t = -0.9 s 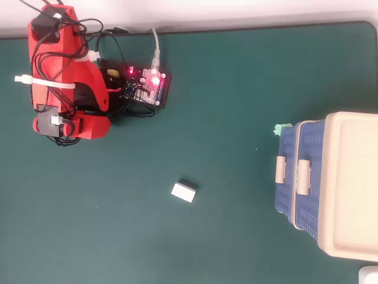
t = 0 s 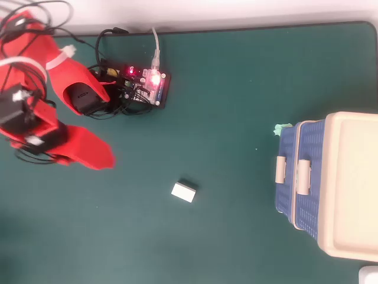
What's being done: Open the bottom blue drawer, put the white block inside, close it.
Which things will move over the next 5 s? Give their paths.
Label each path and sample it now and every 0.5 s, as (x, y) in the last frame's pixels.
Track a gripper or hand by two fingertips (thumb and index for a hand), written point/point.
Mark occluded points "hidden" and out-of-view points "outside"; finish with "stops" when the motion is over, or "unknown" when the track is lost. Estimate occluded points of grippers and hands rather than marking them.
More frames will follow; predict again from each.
blue drawer with beige handle: (308, 173) (308, 173) (308, 173) (308, 173) (308, 173) (301, 173) (288, 172) (275, 171) stops
human hand: outside outside (25, 282)/(17, 275) (36, 281)/(28, 272) outside outside outside outside outside outside outside
gripper: (129, 146)/(116, 164) (206, 152)/(210, 164) (248, 160)/(255, 167) (274, 163)/(281, 167) (281, 166)/(283, 168) (258, 167)/(260, 169) (232, 173)/(235, 176) (182, 147)/(189, 161) (181, 176)/(165, 187) (193, 180)/(179, 190) (199, 179)/(187, 189)

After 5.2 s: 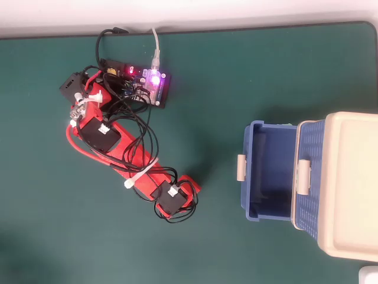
white block: hidden (164, 199) (233, 183) (269, 171) (288, 174) (288, 174) hidden hidden hidden hidden hidden
blue drawer with beige handle: (273, 171) (273, 171) (273, 171) (273, 171) (273, 171) (278, 171) (301, 173) (311, 174) stops
gripper: (193, 186)/(188, 190) (176, 192)/(170, 196) (236, 180)/(240, 187) (262, 173)/(269, 181) (219, 153)/(232, 170) (219, 160)/(230, 177) (262, 157)/(275, 172) (237, 158)/(249, 177) (130, 166)/(113, 183) (125, 118)/(107, 121) (124, 122)/(106, 120)

